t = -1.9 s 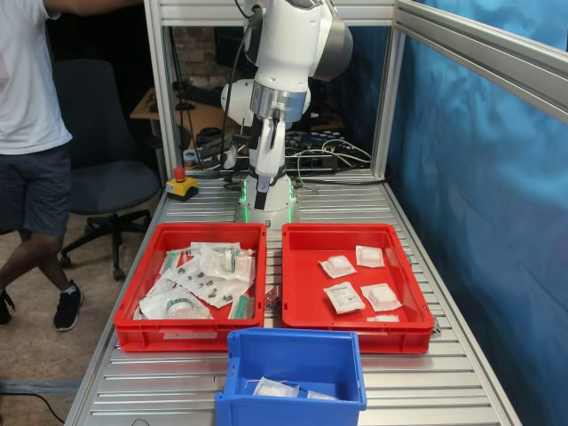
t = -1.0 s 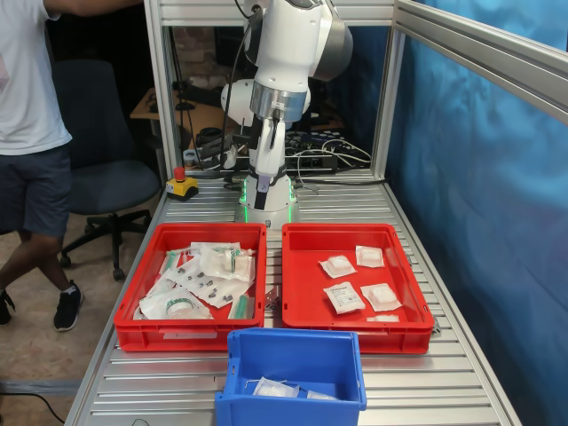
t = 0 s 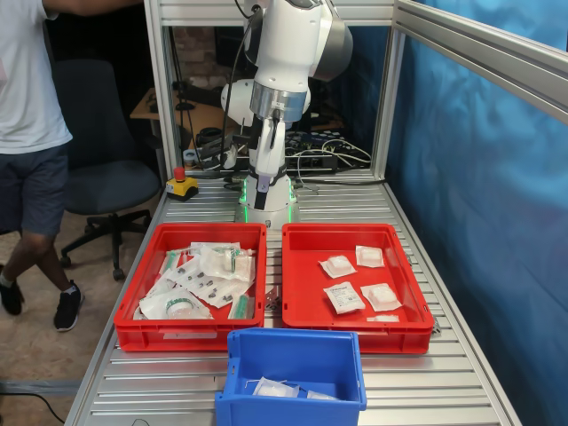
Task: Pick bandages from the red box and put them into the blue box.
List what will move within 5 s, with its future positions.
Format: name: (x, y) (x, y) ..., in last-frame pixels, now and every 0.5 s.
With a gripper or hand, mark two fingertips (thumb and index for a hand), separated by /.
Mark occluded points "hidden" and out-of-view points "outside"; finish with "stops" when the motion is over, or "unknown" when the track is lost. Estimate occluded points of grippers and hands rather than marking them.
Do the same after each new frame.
gripper: (260, 182)/(258, 200) (260, 182)/(258, 200) (260, 182)/(258, 200) (260, 182)/(258, 200) (260, 182)/(258, 200) (261, 184)/(259, 202) (270, 204)/(270, 225) (283, 229)/(288, 251) (300, 231)/(309, 254) (314, 230)/(325, 252) (324, 238)/(337, 261)

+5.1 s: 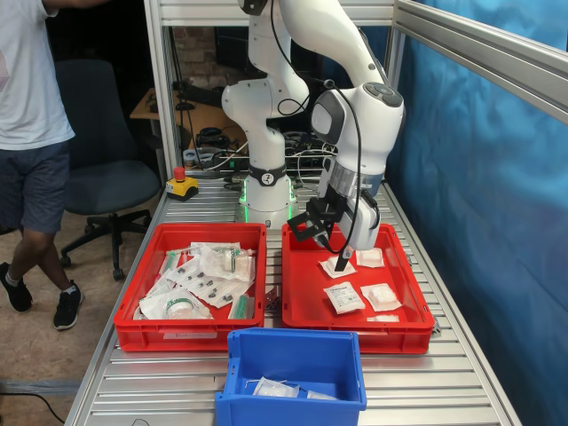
gripper: (325, 239)/(339, 263) (324, 248)/(338, 273) (320, 258)/(334, 281) (316, 266)/(330, 289) (312, 279)/(325, 302) (316, 281)/(329, 305) (322, 280)/(338, 303) (328, 279)/(344, 302) (333, 278)/(350, 300) (333, 280)/(350, 303) (336, 285)/(350, 304)

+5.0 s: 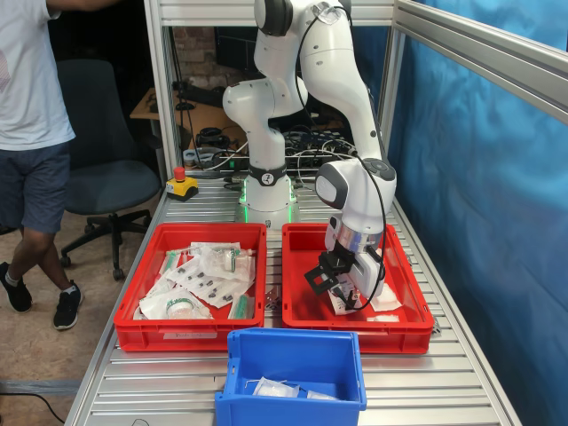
white printed bandage packet: (344, 298) (345, 297) (343, 296) (327, 292) (313, 272) (304, 249) (292, 233) (289, 256) (276, 278) (260, 297) (248, 313)
hand on the left: outside outside outside outside (4, 70)/(18, 74) (57, 59)/(72, 67) (103, 65)/(117, 76) (130, 65)/(138, 77) (144, 63)/(152, 75) (156, 62)/(166, 72) (167, 60)/(178, 69)
hand on the right: outside outside outside outside outside (186, 104)/(194, 110) (224, 132)/(234, 136) (234, 140)/(245, 144) stops
gripper: (336, 285)/(350, 304) (340, 290)/(347, 301) (342, 293)/(344, 297) (325, 292)/(327, 296) (312, 272)/(313, 276) (302, 250)/(303, 253) (291, 232)/(290, 234) (287, 262)/(286, 265) (274, 298)/(273, 302) (250, 314)/(248, 318) (247, 315)/(245, 319)

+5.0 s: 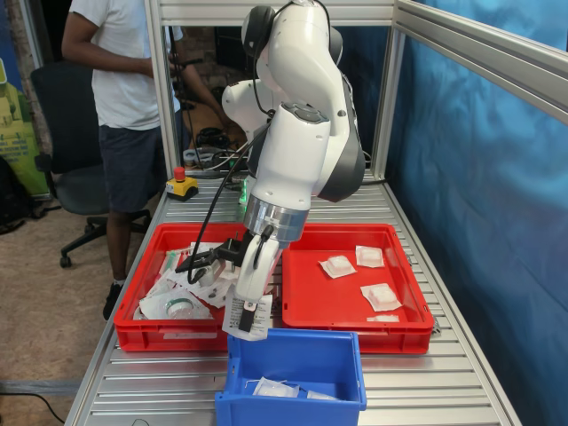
white printed bandage packet: (248, 313) (248, 313) (249, 311) (252, 309) (276, 339) (299, 370) (313, 388) stops
gripper: (247, 315)/(245, 319) (247, 316)/(245, 319) (248, 314)/(245, 321) (250, 310)/(243, 325) (252, 307)/(241, 329) (252, 307)/(241, 329) (252, 307)/(241, 329) (255, 281)/(243, 303) (268, 239)/(257, 257) (271, 194)/(261, 208) (271, 181)/(263, 195)

